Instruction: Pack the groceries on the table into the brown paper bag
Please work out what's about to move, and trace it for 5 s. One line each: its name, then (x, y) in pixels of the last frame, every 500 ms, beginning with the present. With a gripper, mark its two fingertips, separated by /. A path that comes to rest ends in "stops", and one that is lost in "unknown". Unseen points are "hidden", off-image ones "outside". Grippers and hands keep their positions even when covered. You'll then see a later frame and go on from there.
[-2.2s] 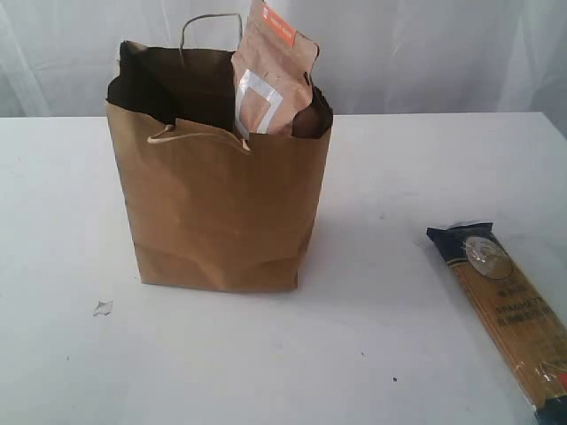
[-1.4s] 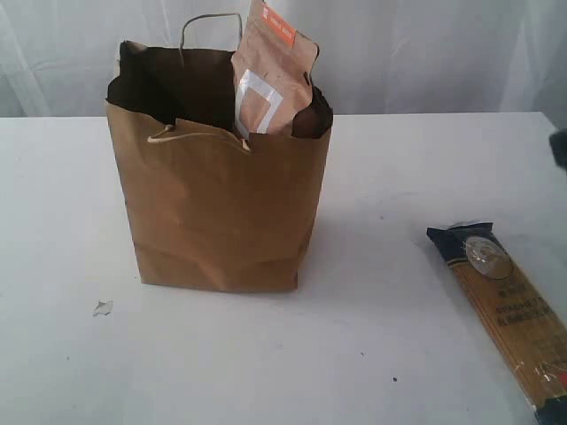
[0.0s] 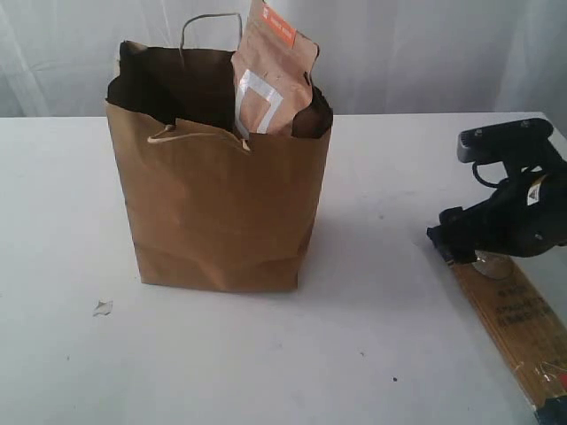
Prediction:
spaghetti packet: (516, 319) (516, 319) (516, 319) (515, 320) (513, 321) (506, 308) (495, 261) (496, 208) (477, 134) (428, 27) (359, 35)
robot's right gripper: (442, 243)/(510, 229) (423, 242)/(484, 229) (427, 253)/(497, 236) (431, 260)/(499, 246) (435, 252)/(476, 248) (434, 198)/(471, 193) (449, 138)/(489, 133) (478, 91)/(522, 87) outside outside outside

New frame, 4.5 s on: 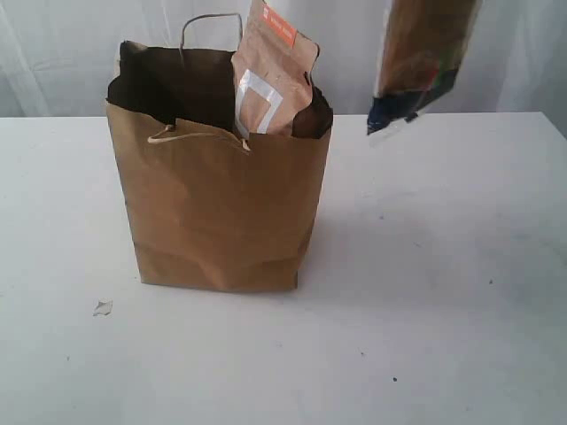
spaghetti packet: (428, 27) (359, 35) (290, 44) (221, 53) (177, 25) (154, 9) (162, 9) (159, 29) (160, 46) (182, 58) (191, 71)

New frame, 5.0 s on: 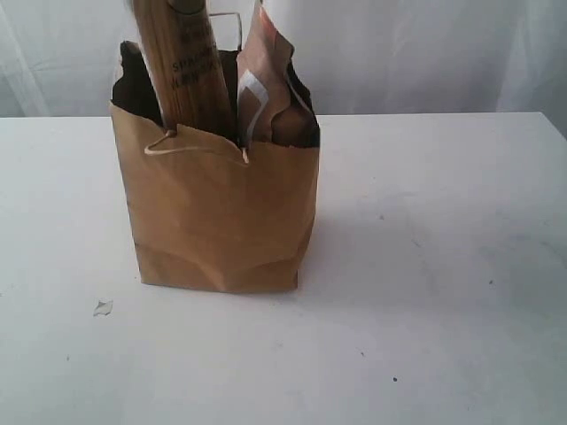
spaghetti packet: (191, 71) (193, 72) (188, 62) (180, 47) (179, 55) (177, 59) (187, 82) (184, 112) (198, 118) (209, 123) (214, 127)
robot's right gripper: outside outside outside outside outside outside outside (210, 115)/(241, 99) (250, 154)/(280, 130) (269, 153)/(304, 123) (266, 162)/(314, 120)

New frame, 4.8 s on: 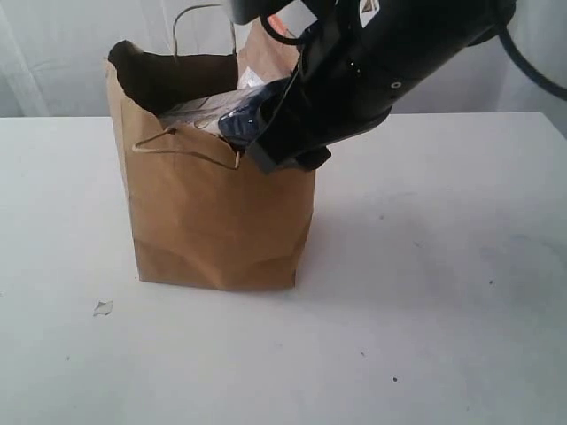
spaghetti packet: (214, 127) (214, 128) (220, 130) (223, 130) (223, 131) (222, 132) (224, 132) (226, 132) stops
robot's right gripper: (266, 162)/(313, 120) (261, 163)/(309, 123) (250, 165)/(309, 117) (238, 170)/(298, 123) (235, 173)/(294, 125) (233, 175)/(291, 126) (227, 178)/(286, 129) (226, 156)/(285, 106) (222, 138)/(283, 88) (212, 95)/(275, 47) (216, 68)/(270, 28)

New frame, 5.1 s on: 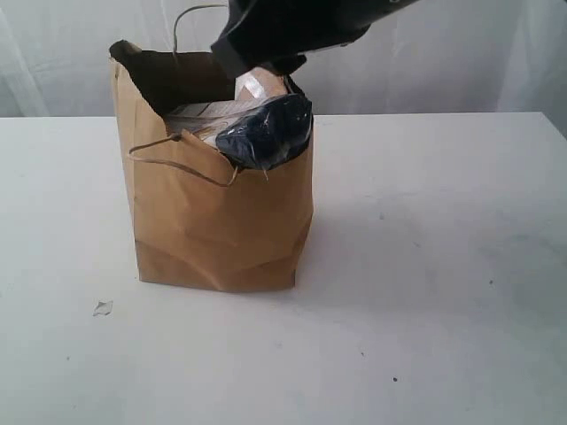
robot's right gripper: (223, 54)/(268, 21) (278, 26)/(278, 26) (367, 114)/(367, 114) (434, 287)/(434, 287) (462, 342)/(462, 342) (523, 343)/(523, 343) (556, 339)/(556, 339) stops

